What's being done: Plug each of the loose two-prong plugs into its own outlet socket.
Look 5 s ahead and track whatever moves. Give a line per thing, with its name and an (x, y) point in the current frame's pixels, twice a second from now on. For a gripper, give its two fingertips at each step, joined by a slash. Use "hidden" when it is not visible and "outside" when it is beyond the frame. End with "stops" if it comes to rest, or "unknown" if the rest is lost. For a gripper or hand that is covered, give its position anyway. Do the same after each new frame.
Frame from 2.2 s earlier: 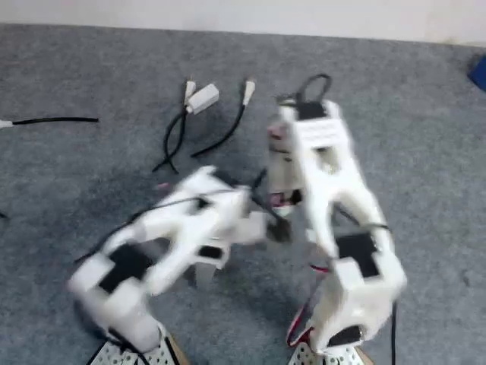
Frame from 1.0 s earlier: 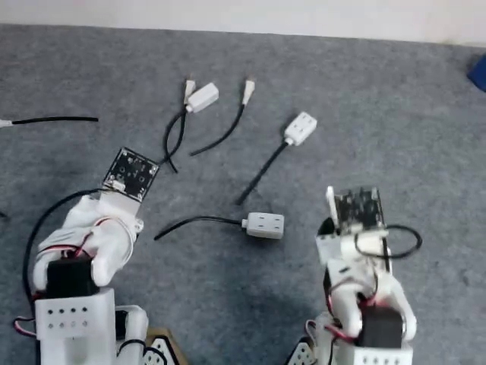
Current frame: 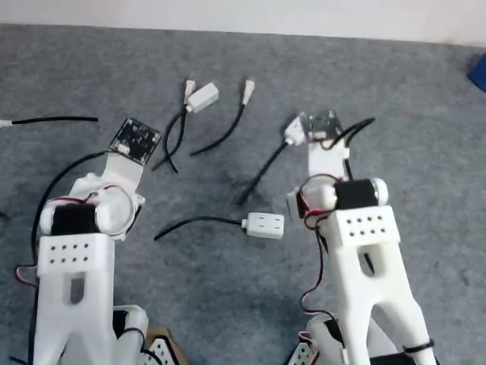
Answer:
white two-prong plug with black cord: hidden hidden hidden (292, 192) (226, 207) (231, 197) (235, 187) (240, 179) (243, 181) (244, 181) (245, 191)
left gripper: (133, 221)/(129, 224) (153, 220)/(149, 224) (172, 211)/(168, 215) (191, 192)/(188, 195) (188, 163)/(186, 167) (202, 164)/(199, 169) (215, 165)/(213, 171) (228, 164)/(226, 170) (234, 170)/(231, 176) (232, 177)/(229, 183) (219, 166)/(216, 172)
right gripper: (308, 214)/(315, 214) (300, 221)/(308, 221) (297, 221)/(305, 220) (291, 198)/(298, 196) (223, 208)/(230, 205) (228, 199)/(235, 195) (232, 190)/(239, 186) (237, 182)/(244, 178) (241, 183)/(247, 179) (241, 184)/(248, 180) (242, 193)/(249, 190)

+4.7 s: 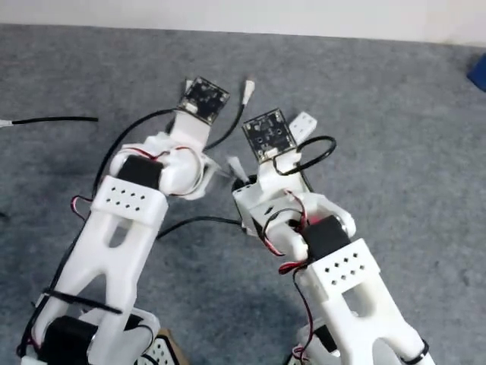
white two-prong plug with black cord: (245, 181) (245, 198) (246, 193) (246, 189) (241, 181) (227, 166) (213, 152) (212, 154) (212, 154) (213, 154) (234, 104)
left gripper: (230, 177)/(228, 182) (211, 159)/(209, 166) (213, 165)/(211, 172) (216, 171)/(213, 177) (200, 174)/(197, 180) (156, 173)/(154, 178) (112, 172)/(112, 176) (111, 179)/(110, 184) (111, 179)/(110, 184) (114, 175)/(113, 179) (152, 161)/(151, 167)
right gripper: (241, 183)/(248, 179) (242, 200)/(249, 196) (243, 198)/(249, 195) (243, 195)/(250, 193) (240, 193)/(247, 191) (231, 189)/(238, 188) (222, 186)/(230, 186) (221, 188)/(229, 186) (220, 189)/(230, 187) (222, 188)/(231, 186) (249, 157)/(256, 156)

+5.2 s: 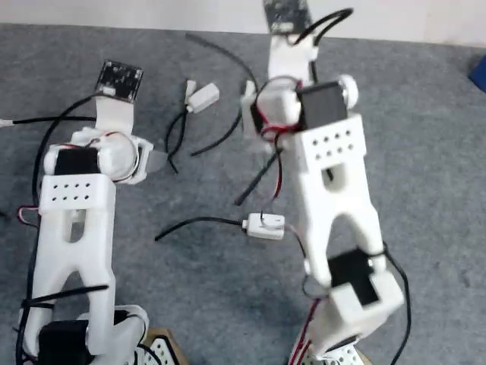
white two-prong plug with black cord: (243, 84) (235, 153) (245, 182) (267, 142) (263, 112) (254, 118) (264, 125) (278, 147) (287, 160) (291, 160) (295, 160)
left gripper: (168, 156)/(166, 162) (189, 158)/(187, 164) (203, 161)/(202, 167) (215, 166)/(213, 172) (233, 174)/(231, 180) (246, 186)/(244, 192) (235, 176)/(233, 182) (202, 176)/(200, 182) (180, 177)/(178, 183) (173, 180)/(172, 186) (166, 182)/(166, 188)
right gripper: (259, 144)/(267, 144) (246, 194)/(254, 193) (251, 216)/(258, 214) (266, 187)/(273, 187) (256, 165)/(263, 167) (248, 167)/(255, 169) (256, 180)/(263, 181) (271, 197)/(278, 198) (280, 206)/(288, 207) stops

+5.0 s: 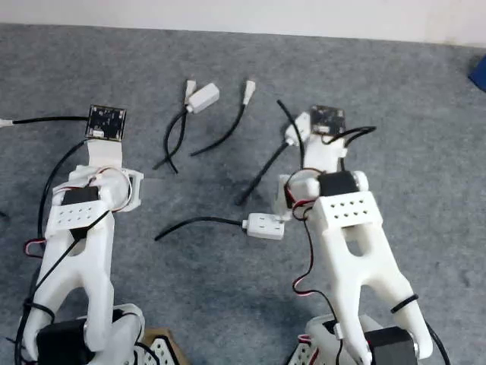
white two-prong plug with black cord: (295, 160) (289, 160) (284, 160) (273, 163) (269, 166) (276, 127) (264, 114) (247, 129) (263, 133) (277, 149) (279, 153)
left gripper: (166, 182)/(166, 188) (166, 182)/(166, 188) (166, 182)/(166, 188) (165, 183)/(165, 188) (166, 181)/(165, 186) (191, 178)/(189, 184) (240, 200)/(237, 205) (256, 202)/(253, 207) (248, 197)/(245, 203) (230, 190)/(227, 196) (192, 190)/(190, 196)
right gripper: (282, 205)/(289, 207) (276, 206)/(283, 208) (271, 207)/(278, 208) (261, 210)/(268, 211) (260, 208)/(267, 209) (264, 178)/(271, 181) (250, 165)/(257, 167) (242, 182)/(249, 182) (251, 187)/(258, 187) (266, 193)/(274, 193) (267, 200)/(274, 201)

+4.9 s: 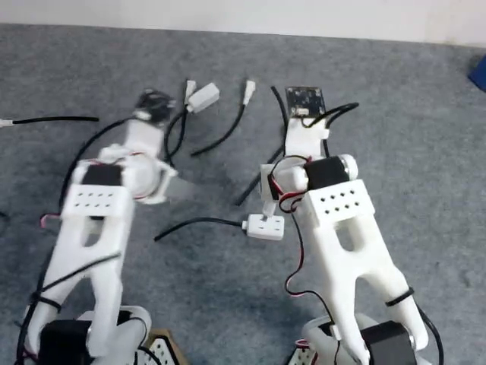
white two-prong plug with black cord: (279, 152) (279, 154) (279, 154) (322, 179) (322, 178) (322, 178) (323, 177) (315, 165) (267, 121) (239, 103) (231, 109)
left gripper: (197, 188)/(194, 194) (175, 197)/(172, 202) (175, 197)/(172, 202) (169, 200)/(166, 205) (169, 201)/(166, 206) (169, 205)/(166, 210) (170, 207)/(168, 212) (174, 202)/(171, 207) (196, 181)/(193, 187) (230, 185)/(227, 191) (233, 181)/(230, 187)
right gripper: (267, 199)/(274, 200) (268, 202)/(276, 203) (273, 201)/(281, 202) (317, 211)/(324, 212) (322, 211)/(330, 212) (324, 214)/(334, 215) (325, 212)/(336, 213) (319, 201)/(327, 202) (276, 164)/(283, 164) (250, 156)/(257, 156) (239, 157)/(247, 157)

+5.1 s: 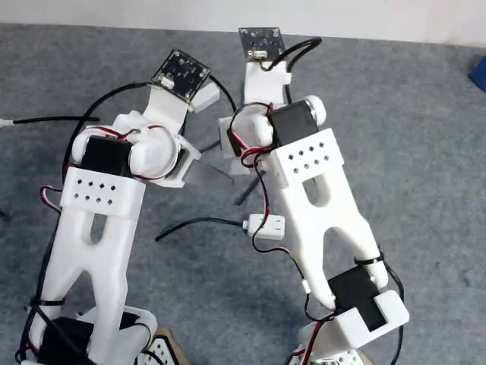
white two-prong plug with black cord: (229, 110) (230, 103) (237, 106) (244, 115) (247, 122) (229, 122) (246, 131) (267, 150) (280, 164) (280, 167) (281, 170)
left gripper: (234, 180)/(231, 186) (236, 182)/(233, 188) (231, 176)/(228, 182) (204, 162)/(202, 168) (182, 152)/(181, 159) (220, 169)/(218, 175) (217, 168)/(215, 174) (183, 172)/(182, 178) (157, 177)/(156, 183) stops
right gripper: (237, 157)/(245, 157) (236, 160)/(244, 160) (235, 162)/(243, 162) (243, 169)/(250, 168) (248, 172)/(256, 171) (236, 173)/(244, 172) (245, 178)/(252, 177) (265, 193)/(272, 193) (278, 205)/(285, 206) (276, 208)/(284, 208) (278, 212)/(286, 213)

